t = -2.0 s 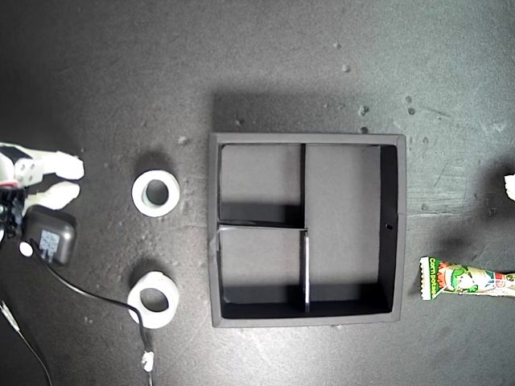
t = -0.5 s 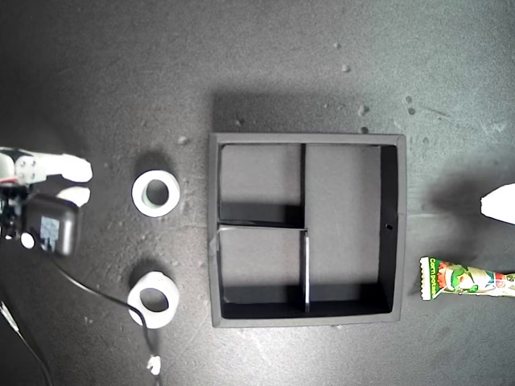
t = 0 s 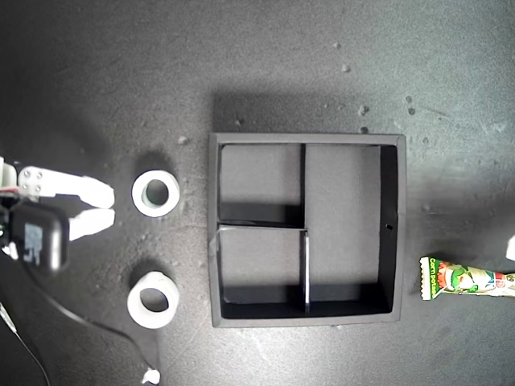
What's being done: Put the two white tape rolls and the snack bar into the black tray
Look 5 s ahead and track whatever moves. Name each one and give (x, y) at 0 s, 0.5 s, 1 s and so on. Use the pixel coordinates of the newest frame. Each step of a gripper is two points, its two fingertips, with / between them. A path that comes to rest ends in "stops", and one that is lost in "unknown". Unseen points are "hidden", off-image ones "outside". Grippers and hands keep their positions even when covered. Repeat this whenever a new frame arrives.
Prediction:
small white tape roll: (155, 193) (155, 193) (155, 193) (152, 190) (151, 187) (159, 191) (177, 207) (190, 227) (228, 276) (244, 294) (245, 280)
green wrapped snack bar: (499, 283) (499, 283) (499, 283) (499, 283) (499, 283) (499, 283) (499, 279) (496, 278) (485, 252) (463, 205) (457, 174)
robot's left gripper: (117, 208)/(117, 207) (138, 238)/(142, 230) (143, 219)/(150, 207) (145, 209)/(152, 198) (146, 194)/(147, 191) (151, 205)/(152, 202) (169, 227)/(170, 225) (179, 237)/(181, 235) (212, 314)/(214, 312) (226, 308)/(228, 306) (226, 291)/(228, 289)
robot's right gripper: (495, 246)/(495, 246) (475, 153)/(475, 153) (472, 185)/(472, 185) (471, 199)/(471, 199) outside (513, 324)/(513, 324) (500, 298)/(493, 260) (494, 280)/(494, 276) (466, 232)/(466, 228) (432, 220)/(433, 216) (450, 193)/(452, 190)

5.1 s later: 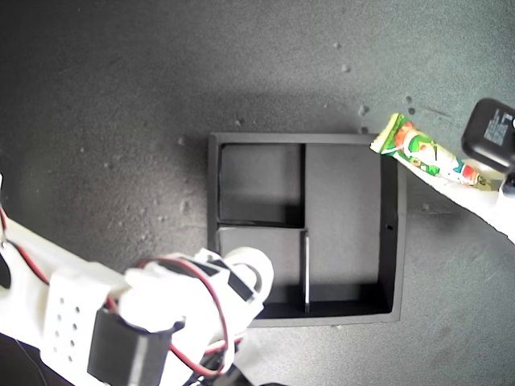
small white tape roll: (245, 276) (233, 308) (249, 302) (248, 294) (239, 269) stops
large white tape roll: hidden (153, 300) (153, 300) (153, 300) (153, 300) (153, 300) (153, 300) (153, 300) (153, 300) (155, 297) (163, 282)
green wrapped snack bar: (459, 171) (429, 219) (395, 211) (389, 208) (390, 208) (363, 220) stops
robot's left gripper: (226, 291)/(228, 289) (213, 323)/(215, 321) (234, 317)/(235, 315) (237, 307)/(240, 303) (223, 296)/(233, 283) (155, 262)/(159, 247) (143, 351)/(148, 331) (149, 347)/(155, 317) (148, 343)/(152, 317) (147, 329)/(151, 304) (153, 316)/(153, 314)
robot's right gripper: (447, 189)/(449, 186) (422, 225)/(421, 223) (386, 222)/(384, 221) (379, 219)/(377, 218) (381, 223)/(373, 220) (401, 243)/(365, 237) (500, 253)/(496, 239) (507, 290)/(507, 289) (507, 304)/(507, 304) (496, 318)/(496, 317) (491, 318)/(491, 318)

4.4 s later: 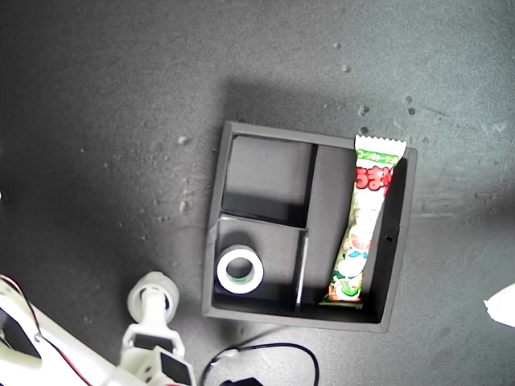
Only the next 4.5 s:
large white tape roll: (153, 300) (162, 285) (170, 269) (287, 228) (270, 165) (265, 165) (270, 169) stops
robot's left gripper: (147, 331)/(151, 305) (159, 318)/(160, 314) (148, 299)/(149, 296) (267, 249)/(268, 247) (252, 192)/(253, 190) (248, 190)/(250, 186) (235, 193)/(245, 173) (92, 174)/(92, 174) (79, 190)/(79, 190) (77, 191)/(77, 191)
robot's right gripper: (498, 318)/(498, 317) (488, 321)/(488, 321) outside outside (501, 272)/(501, 271) (479, 268)/(479, 268) (480, 259)/(480, 258) (483, 217)/(483, 217) (496, 187)/(496, 186) (506, 181)/(507, 180)

